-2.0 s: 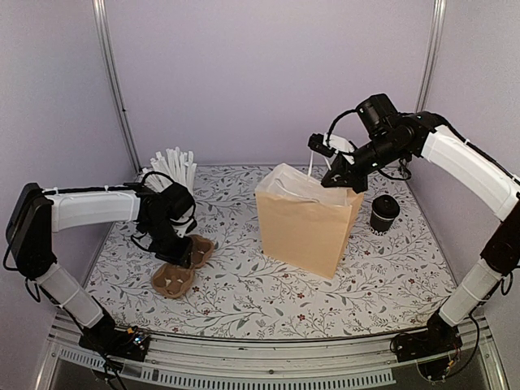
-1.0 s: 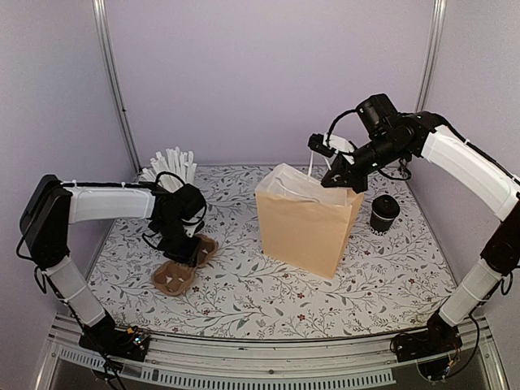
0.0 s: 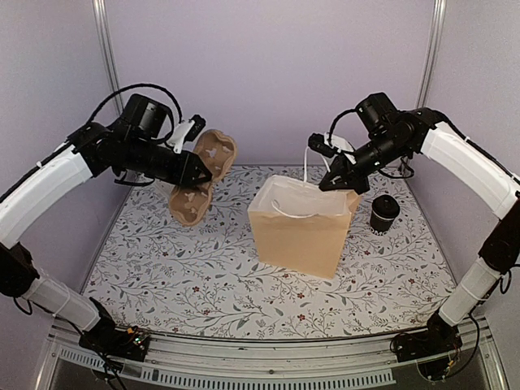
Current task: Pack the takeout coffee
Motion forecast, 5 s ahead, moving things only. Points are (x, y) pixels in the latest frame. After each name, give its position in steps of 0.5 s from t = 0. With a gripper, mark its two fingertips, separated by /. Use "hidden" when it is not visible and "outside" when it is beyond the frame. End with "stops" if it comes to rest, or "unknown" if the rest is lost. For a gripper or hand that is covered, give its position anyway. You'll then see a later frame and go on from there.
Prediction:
tan paper bag: (302, 226) (307, 239) (306, 239) (303, 240) (300, 242) (296, 245) (294, 248) (294, 247) (294, 246) (283, 249) (265, 255)
brown pulp cup carrier: (201, 177) (247, 123) (294, 150) (306, 185) (309, 207) (303, 221) (299, 230) (298, 232) (298, 240) hidden hidden
robot's left gripper: (204, 176)/(211, 178) (244, 122)/(248, 126) (293, 150)/(295, 155) (306, 184)/(308, 190) (309, 207)/(313, 214) (301, 226)/(305, 233) (296, 233)/(299, 240) (295, 234)/(298, 241) (297, 241)/(301, 248) (286, 257)/(290, 264) (267, 271)/(271, 277)
robot's right gripper: (321, 188)/(321, 188) (315, 193)/(315, 193) (313, 192)/(313, 192) (311, 192)/(311, 192) (311, 193)/(311, 193) (311, 195)/(311, 192) (321, 210)/(320, 192) (333, 207)/(332, 186) (339, 194)/(339, 173) (347, 180)/(347, 156) (342, 188)/(342, 165)

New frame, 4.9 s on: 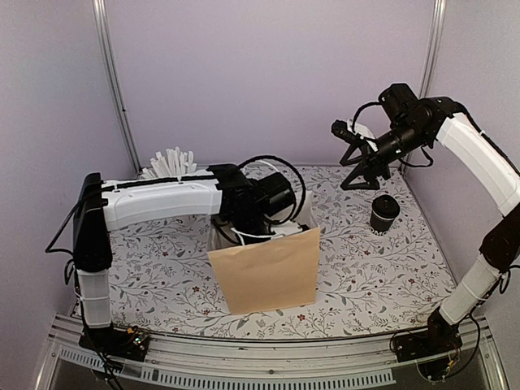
tan paper bag: (265, 255) (263, 250) (265, 250) (269, 249) (271, 247) (264, 222) (235, 209) (225, 205) (225, 205) (225, 205) (244, 205)
robot's left gripper: (269, 269)/(274, 275) (266, 280)/(270, 286) (267, 285)/(273, 292) (268, 257)/(282, 274) (279, 221)/(296, 239) (282, 175)/(300, 192) (250, 142)/(269, 159) (248, 145)/(269, 161) (173, 132)/(198, 138) (195, 160)/(202, 163) (225, 171)/(225, 171)
robot's right gripper: (343, 187)/(342, 164) (341, 188)/(340, 166) (341, 188)/(340, 166) (341, 190)/(339, 169) (342, 191)/(339, 170) (341, 191)/(336, 171) (330, 199)/(322, 177) (310, 212)/(298, 189) (277, 184)/(272, 160) (271, 197)/(268, 176) (271, 191)/(269, 168)

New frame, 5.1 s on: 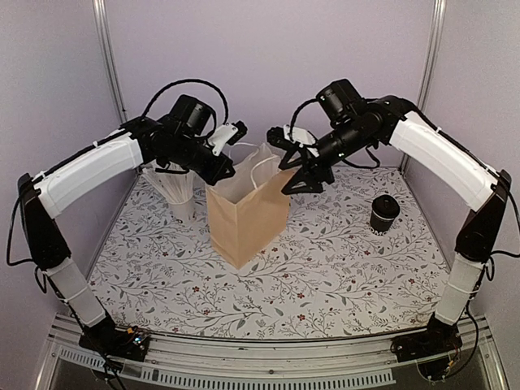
tan paper bag: (249, 205) (256, 202) (271, 246) (281, 253) (264, 227) (257, 227) stops
brown pulp cup carrier: hidden (246, 209) hidden (272, 260) hidden hidden hidden hidden hidden hidden hidden
robot's left gripper: (232, 174)/(232, 174) (247, 173)/(247, 173) (262, 221)/(262, 221) (269, 231)/(269, 231) (244, 183)/(251, 194) (220, 149)/(245, 177) (187, 143)/(218, 161) stops
robot's right gripper: (285, 191)/(283, 168) (338, 185)/(339, 162) (339, 190)/(340, 168) (340, 190)/(342, 168) (358, 182)/(371, 162) (373, 184)/(388, 172) (377, 205)/(395, 193) (380, 206)/(398, 196) (379, 207)/(396, 198) (380, 210)/(396, 201) (382, 210)/(396, 203)

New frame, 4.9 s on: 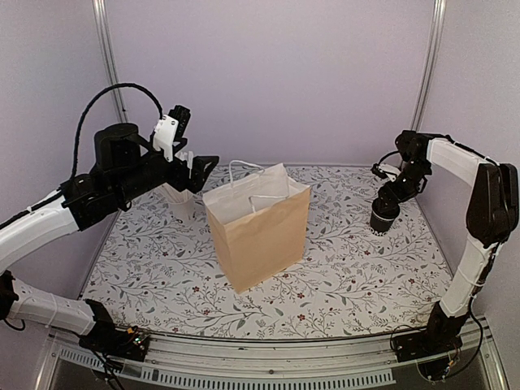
tan paper bag: (257, 227) (257, 227) (257, 227) (257, 227) (259, 227) (262, 229) (269, 233) (276, 237) (275, 236) (275, 237) (281, 248)
black lidded coffee cup: (383, 214) (383, 214) (381, 192) (364, 156) (335, 147) (307, 162) (306, 198) (305, 231) (309, 225) (304, 231) (300, 245)
robot's left gripper: (186, 142)/(217, 159) (185, 142)/(217, 159) (185, 142)/(216, 160) (201, 173)/(227, 186) (224, 183)/(237, 190) (248, 190)/(251, 192) (276, 191)/(279, 193) (284, 194)/(295, 205) (250, 147)/(260, 172) (236, 184)/(253, 192) (258, 213)/(272, 219)
robot's right gripper: (381, 211)/(396, 203) (382, 211)/(397, 203) (383, 204)/(397, 196) (385, 150)/(393, 137) (354, 141)/(353, 119) (331, 167)/(327, 139) (327, 202)/(321, 170) (322, 237)/(312, 205) (321, 232)/(310, 200) (314, 237)/(302, 206) (312, 254)/(298, 224)

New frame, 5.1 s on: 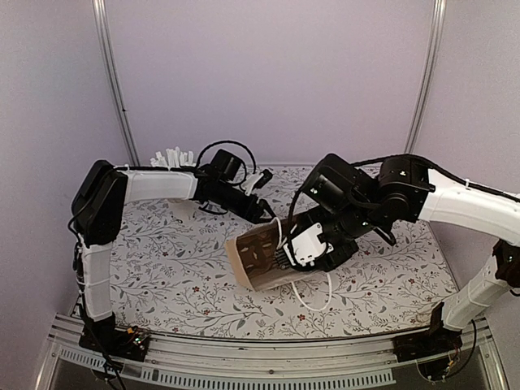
tan paper bag: (282, 250) (287, 248) (289, 246) (289, 245) (288, 245) (290, 246) (296, 248) (299, 251) (301, 258) (305, 268) (307, 269)
brown pulp cup carrier: (270, 249) (278, 256) (282, 261) (282, 261) (282, 261) (283, 261) (284, 259) (284, 259) (284, 261) stops
black lidded coffee cup: (300, 247) (306, 244) (309, 241) (309, 240) (309, 240) (309, 244) (308, 251) (306, 254) (307, 259) stops
robot's left gripper: (263, 214)/(275, 220) (282, 227)/(291, 233) (259, 214)/(271, 220) (237, 151)/(248, 182) (281, 187)/(284, 210) (298, 192)/(298, 193) (300, 184)/(300, 184) (295, 184)/(303, 199) (257, 163)/(270, 184) (268, 205)/(282, 212) (282, 215)/(291, 220)
robot's right gripper: (315, 262)/(300, 233) (324, 248)/(311, 217) (326, 244)/(315, 212) (326, 242)/(316, 210) (326, 242)/(316, 209) (330, 247)/(318, 215) (332, 257)/(319, 226) (330, 262)/(317, 233) (330, 265)/(316, 237) (332, 270)/(319, 243) (329, 267)/(317, 240)

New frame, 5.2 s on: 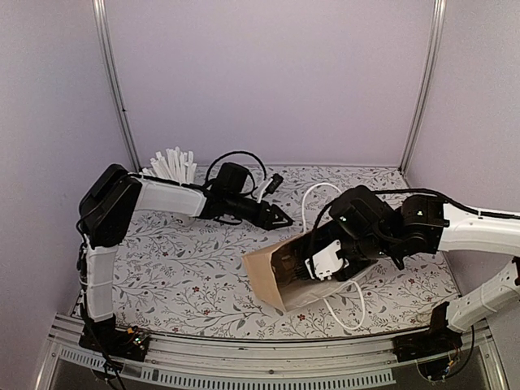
tan paper bag: (307, 267) (306, 262) (310, 266) (313, 268) (313, 265) (312, 257) (308, 254) (306, 260) (304, 265) (302, 266) (299, 265)
brown pulp cup carrier: (285, 265) (285, 264) (287, 265) (289, 266) (289, 266) (290, 268) (291, 274) (293, 281) (294, 286) hidden hidden
black lidded coffee cup: (309, 259) (306, 258) (310, 260) (310, 261) (308, 260) (307, 259) (309, 260) (308, 266) (308, 272) hidden hidden
robot's left gripper: (282, 219)/(291, 223) (286, 224)/(292, 227) (288, 226)/(293, 229) (291, 230)/(295, 233) (294, 233)/(296, 236) (294, 237)/(296, 239) (296, 243)/(296, 243) (301, 250)/(300, 251) (300, 254)/(299, 254) (294, 250)/(295, 250) (266, 193)/(272, 196)
robot's right gripper: (328, 264)/(317, 237) (324, 260)/(314, 233) (330, 263)/(319, 237) (330, 265)/(319, 241) (329, 263)/(318, 238) (326, 260)/(315, 234) (323, 262)/(311, 236) (323, 269)/(310, 245) (323, 273)/(310, 251) (320, 275)/(308, 254) (318, 276)/(307, 254)

